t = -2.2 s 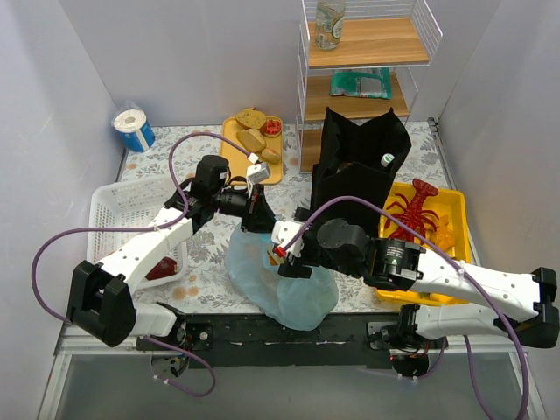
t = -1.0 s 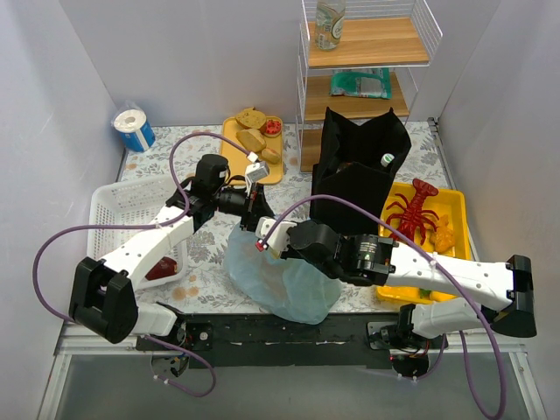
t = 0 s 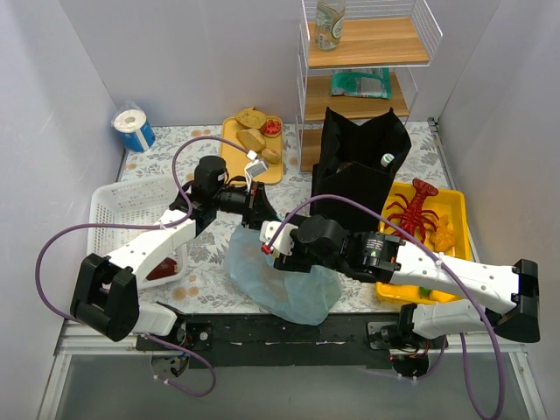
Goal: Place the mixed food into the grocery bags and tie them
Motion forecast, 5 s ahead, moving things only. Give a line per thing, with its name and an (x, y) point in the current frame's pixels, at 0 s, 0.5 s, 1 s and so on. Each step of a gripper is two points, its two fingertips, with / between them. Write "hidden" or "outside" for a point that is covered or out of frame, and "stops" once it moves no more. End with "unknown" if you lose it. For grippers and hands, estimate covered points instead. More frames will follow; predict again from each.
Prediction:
light blue plastic bag: (283, 275) (283, 275) (283, 274) (283, 273) (281, 270) (280, 265) (280, 261) (280, 259) (278, 258) stops
robot's left gripper: (286, 227)/(286, 228) (284, 230)/(284, 231) (288, 235)/(285, 240) (290, 242)/(290, 244) (290, 228)/(290, 229) (283, 216)/(284, 218) (282, 218)/(283, 220) (276, 213)/(277, 215) (271, 211)/(272, 212) (268, 208)/(269, 210) (273, 214)/(274, 216)
robot's right gripper: (286, 254)/(293, 226) (293, 237)/(295, 229) (292, 236)/(293, 233) (292, 234)/(292, 232) (293, 230)/(293, 229) (288, 236)/(293, 222) (293, 209)/(301, 190) (270, 192)/(276, 178) (267, 216)/(265, 203) (274, 227)/(270, 211) (271, 222)/(270, 213)

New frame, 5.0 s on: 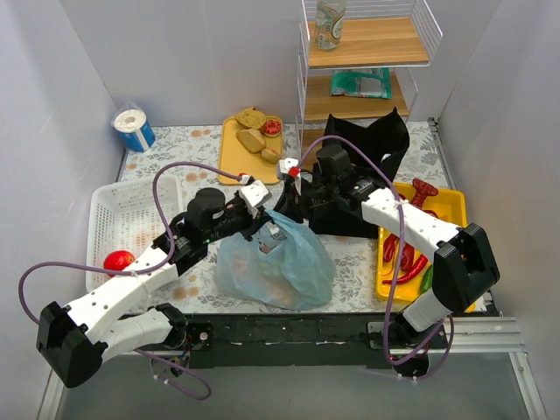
light blue plastic bag: (275, 262) (277, 264) (277, 264) (277, 264) (277, 264) (277, 264) (277, 264) (283, 260) (294, 251) (303, 240) (300, 247)
robot's left gripper: (273, 214)/(274, 216) (267, 202)/(284, 222) (264, 202)/(281, 221) (259, 240)/(275, 250) (260, 227)/(273, 232) (267, 225)/(273, 228) (268, 228)/(269, 229) (262, 231)/(263, 232) (257, 220)/(259, 221) (248, 206)/(249, 206) (247, 229)/(249, 230)
robot's right gripper: (271, 221)/(270, 215) (277, 227)/(277, 227) (278, 228)/(278, 228) (279, 232)/(279, 232) (279, 236)/(279, 236) (280, 238)/(280, 238) (280, 237)/(280, 237) (294, 222)/(294, 222) (321, 201)/(321, 201) (340, 207)/(340, 207) (343, 212)/(343, 212)

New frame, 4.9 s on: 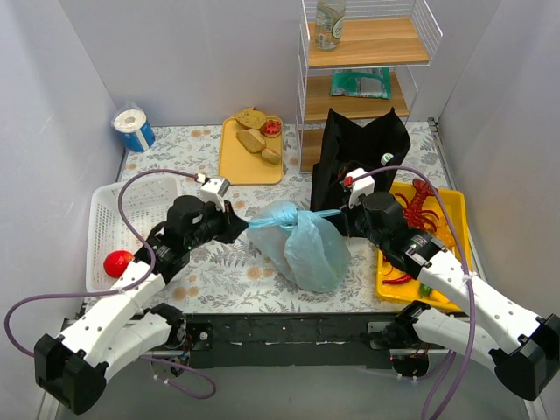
light blue plastic bag: (300, 245) (301, 250) (303, 251) (302, 248) (301, 254) (294, 254) (297, 257) (297, 257) (295, 259) (293, 260) (298, 235)
robot's left gripper: (244, 222)/(246, 223) (249, 232)/(265, 243) (257, 237)/(271, 248) (264, 233)/(265, 234) (247, 237)/(248, 237) (238, 242)/(239, 242) (223, 225)/(248, 225) (219, 188)/(249, 189) (213, 187)/(243, 189) stops
robot's right gripper: (344, 212)/(344, 212) (335, 217)/(335, 217) (332, 219)/(332, 219) (341, 208)/(341, 208) (351, 223)/(351, 223) (355, 219)/(355, 219) (338, 223)/(361, 207) (284, 243)/(298, 215) (287, 246)/(302, 220) (288, 258)/(293, 248) (279, 203)/(279, 203)

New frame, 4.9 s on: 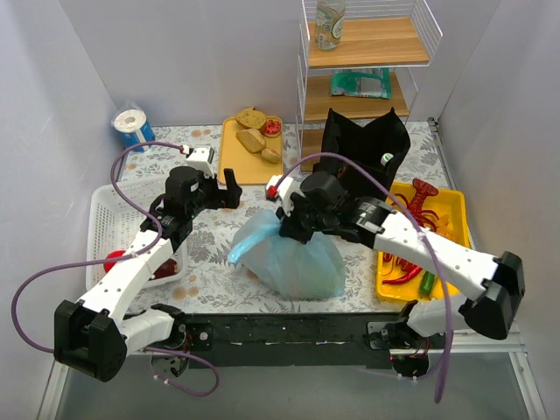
light blue plastic bag: (290, 255) (355, 96) (396, 101) (394, 104) (374, 108) (371, 128) (366, 145) (359, 153) (356, 156) (363, 154) (364, 155)
robot's left gripper: (210, 186)/(240, 189) (240, 173)/(269, 179) (341, 149)/(366, 175) (361, 148)/(378, 174) (363, 187)/(365, 190) (364, 204)/(365, 206) (363, 206)/(364, 208) (366, 210)/(367, 212) (366, 208)/(367, 210) (373, 182)/(386, 214) (311, 125)/(337, 152)
robot's right gripper: (280, 231)/(280, 231) (356, 75)/(356, 75) (408, 66)/(408, 66) (413, 65)/(413, 65) (391, 68)/(391, 68) (379, 126)/(379, 126) (375, 160)/(375, 160) (354, 175)/(354, 175) (345, 192)/(345, 192) (345, 188)/(367, 181) (357, 153)/(385, 143)

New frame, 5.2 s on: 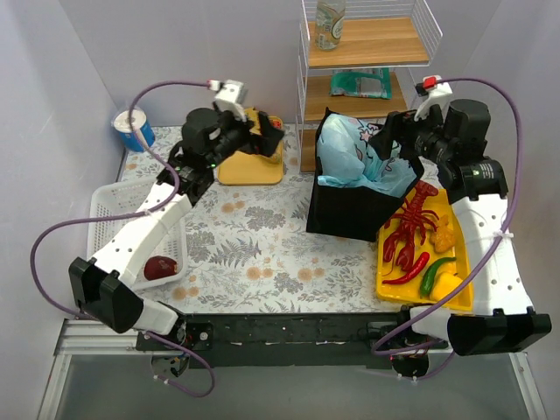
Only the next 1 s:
robot's left gripper: (253, 123)/(283, 131) (172, 140)/(205, 133) (161, 153)/(195, 144)
robot's right gripper: (370, 139)/(399, 132) (404, 155)/(441, 152) (403, 166)/(439, 164)

